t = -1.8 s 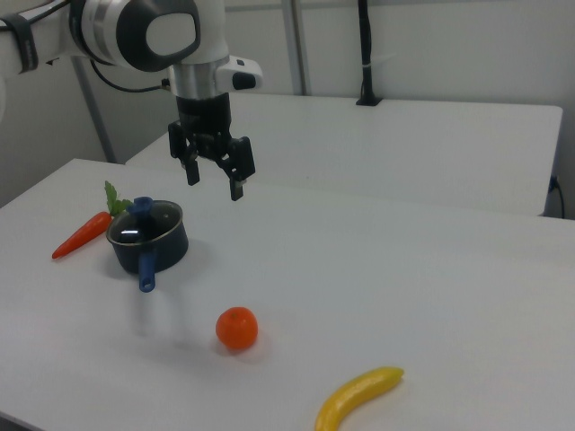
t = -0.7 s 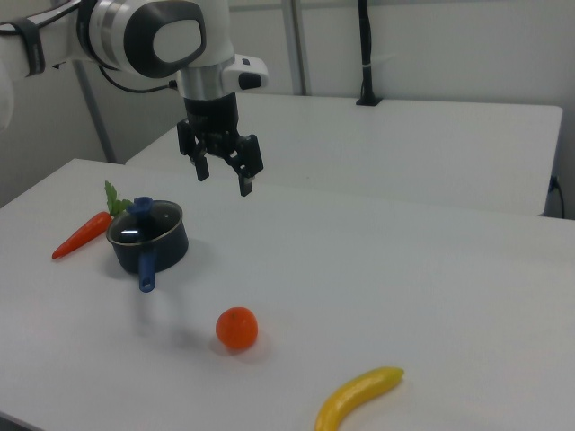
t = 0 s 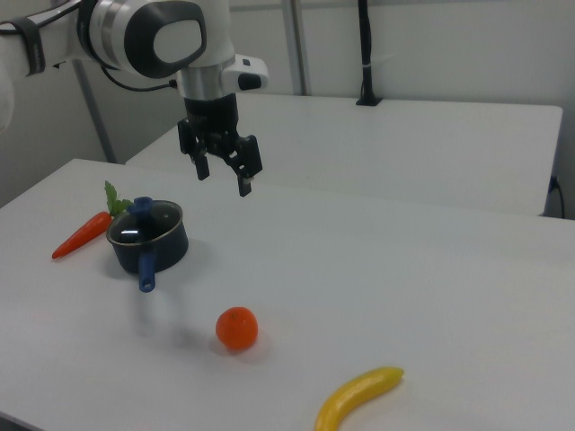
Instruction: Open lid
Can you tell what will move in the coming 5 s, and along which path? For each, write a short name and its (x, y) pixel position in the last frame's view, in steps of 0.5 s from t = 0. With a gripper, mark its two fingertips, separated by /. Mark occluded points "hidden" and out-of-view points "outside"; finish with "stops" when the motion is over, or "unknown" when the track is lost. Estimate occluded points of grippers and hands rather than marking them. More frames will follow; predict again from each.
gripper: (246, 193)/(207, 179) (246, 189)/(208, 175) (245, 181)/(207, 167) (235, 166)/(198, 150) (211, 165)/(177, 150) (191, 171)/(159, 156) (175, 184)/(145, 170) (151, 194)/(121, 183) (156, 206)/(126, 196) (156, 211)/(133, 205) (155, 209)/(136, 204)

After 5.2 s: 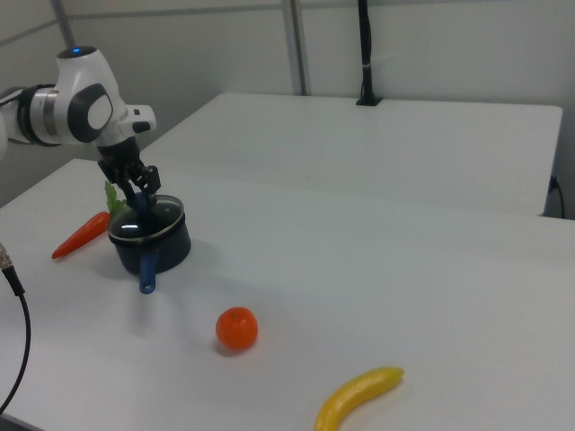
glass lid with blue knob: (146, 217) (164, 192) (212, 200) (276, 228) (280, 242) (283, 253) (285, 261) (285, 270) (279, 282) stops
gripper: (153, 204)/(134, 199) (153, 174)/(133, 168) (233, 172)/(214, 164) (287, 215)/(267, 205) (294, 229)/(274, 219) (293, 245)/(274, 234) (295, 252)/(276, 242) (296, 259)/(277, 249) (288, 268)/(269, 258) (289, 273)/(261, 257) (279, 232)/(249, 216)

